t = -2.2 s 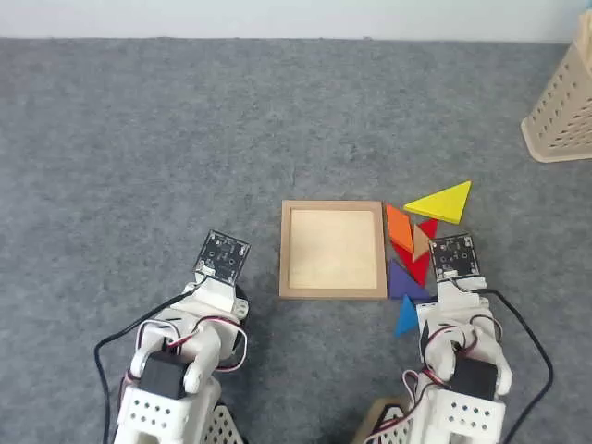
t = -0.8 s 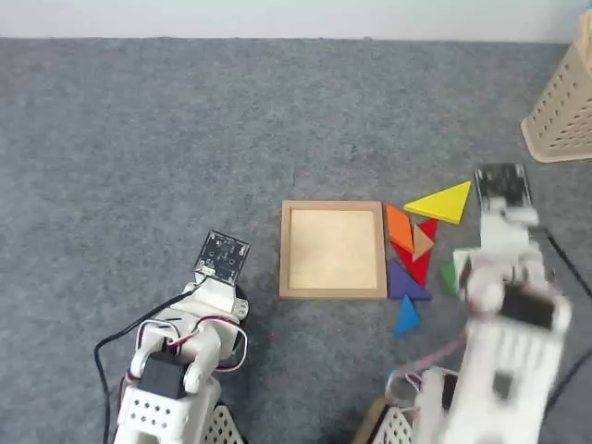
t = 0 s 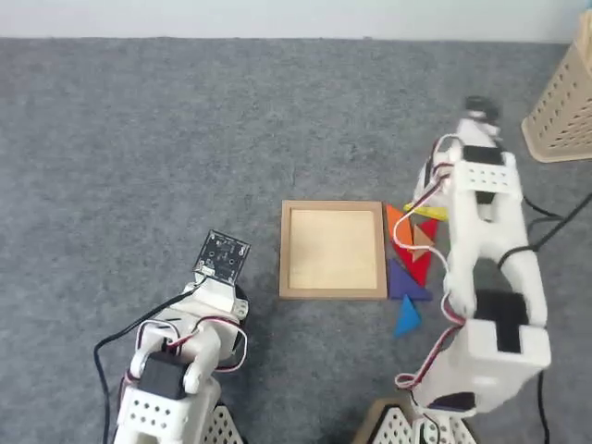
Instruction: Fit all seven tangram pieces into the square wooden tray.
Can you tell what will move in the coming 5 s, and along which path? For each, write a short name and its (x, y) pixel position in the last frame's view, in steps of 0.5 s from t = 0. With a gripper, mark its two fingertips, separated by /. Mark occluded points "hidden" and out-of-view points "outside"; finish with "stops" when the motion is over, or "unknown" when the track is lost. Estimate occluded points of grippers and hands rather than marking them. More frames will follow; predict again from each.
yellow large triangle: (445, 203) (444, 201) (454, 206) (461, 196) (382, 212) (302, 234) (300, 243) (310, 247) (313, 248) (310, 249) (305, 250)
red large triangle: (417, 250) (417, 250) (424, 255) (428, 259) stops
brown small triangle: (421, 242) (421, 242) (428, 249) (434, 256) (436, 256) (437, 255) (437, 255) (437, 255) hidden hidden (437, 255)
right gripper: (440, 191)/(463, 200) (437, 192)/(458, 207) (450, 200)/(462, 211) (458, 192)/(467, 199) (379, 210)/(389, 213) (298, 234)/(310, 232) (294, 237)/(307, 236) (307, 232)/(329, 230) (330, 226)/(349, 224) (330, 233)/(346, 229) (331, 236)/(347, 232)

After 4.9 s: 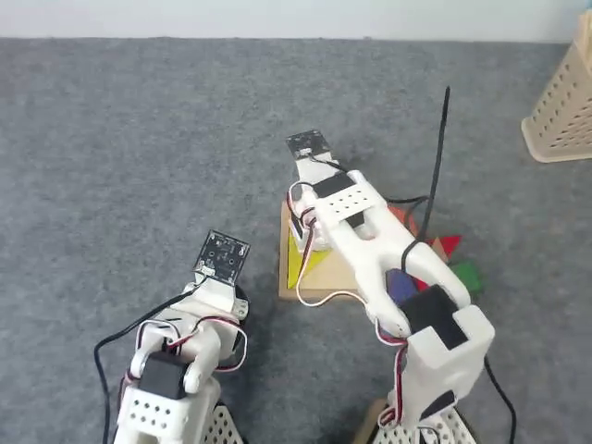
red large triangle: (430, 258) (430, 258) (440, 254) (451, 250) (459, 246) (462, 246) (458, 242) (456, 240) hidden (447, 235) (440, 230)
brown small triangle: (437, 255) hidden hidden hidden hidden (441, 235) (425, 238) (412, 241) stops
green square: (462, 279) (462, 279) (473, 280) (485, 281) (494, 282) (492, 280) (491, 284) (489, 284) (487, 274) (487, 274) hidden
right gripper: (315, 241)/(331, 236) (393, 220)/(410, 217) (414, 225)/(431, 225) (435, 231)/(452, 232) (451, 233)/(468, 236) (449, 226)/(465, 228) (437, 227)/(459, 227) (430, 230)/(455, 228) (436, 235)/(462, 234) (440, 234)/(454, 235) (435, 228)/(447, 229)

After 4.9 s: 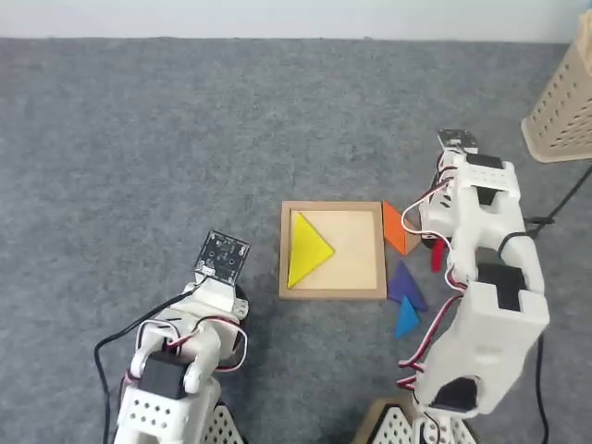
red large triangle: (441, 237) (437, 203) (340, 200) (339, 213) (343, 214) (347, 216) (348, 229) (347, 232) (339, 225) (329, 222) (327, 222)
right gripper: (436, 234)/(448, 235) (431, 203)/(443, 203) (340, 207)/(348, 198) (342, 219)/(347, 209) (347, 222)/(351, 210) (352, 224)/(355, 212) (350, 237)/(353, 222) (361, 240)/(366, 225) (357, 237)/(362, 223) (342, 240)/(347, 227) (340, 241)/(346, 228)

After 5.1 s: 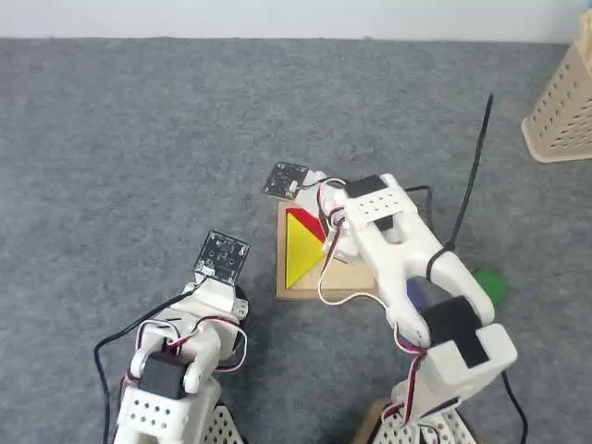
yellow large triangle: (300, 250) (298, 246) (297, 242) stops
orange parallelogram: hidden hidden hidden hidden hidden hidden (424, 230) (414, 227) (411, 224) (417, 219) (418, 219)
right gripper: (340, 241)/(347, 228) (356, 240)/(365, 229) (372, 240)/(383, 231) (388, 240)/(401, 233) (401, 234)/(414, 230) (414, 228)/(428, 226) (417, 223)/(432, 221) (404, 218)/(423, 215) (399, 214)/(425, 212) (407, 216)/(429, 211) (410, 219)/(428, 211)

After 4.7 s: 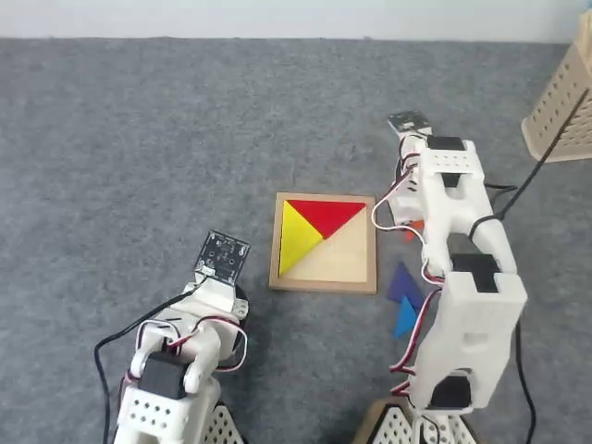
orange parallelogram: (419, 220) (418, 219) (388, 236) (359, 249) (355, 242) (355, 238) (356, 236) stops
right gripper: (411, 220)/(428, 213) (410, 218)/(427, 210) (379, 232)/(397, 225) (352, 246)/(369, 239) (347, 239)/(365, 232) (350, 235)/(370, 228) (355, 232)/(376, 225) (361, 229)/(383, 222) (390, 235)/(412, 229) (415, 240)/(437, 238) (416, 231)/(438, 233)

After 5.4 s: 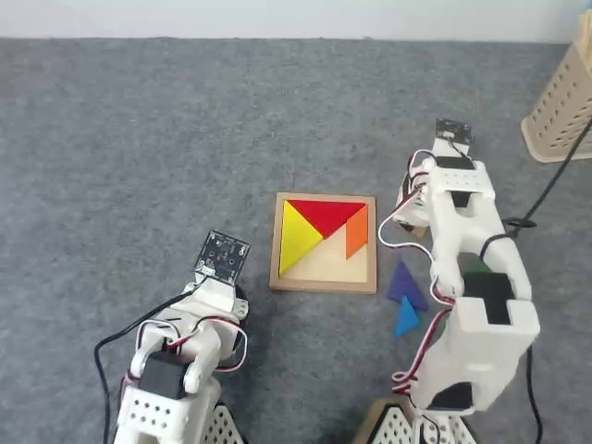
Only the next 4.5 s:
brown small triangle: (420, 226) (420, 219) (420, 214) (420, 210) (419, 210) (420, 213) (414, 226) (376, 230) (352, 236) (346, 241)
right gripper: (413, 221)/(435, 226) (412, 211)/(432, 221) (415, 202)/(433, 215) (416, 197)/(435, 212) (416, 200)/(433, 215) (418, 204)/(430, 217) (411, 219)/(421, 223) (370, 224)/(380, 222) (345, 232)/(355, 229) (339, 236)/(350, 233)

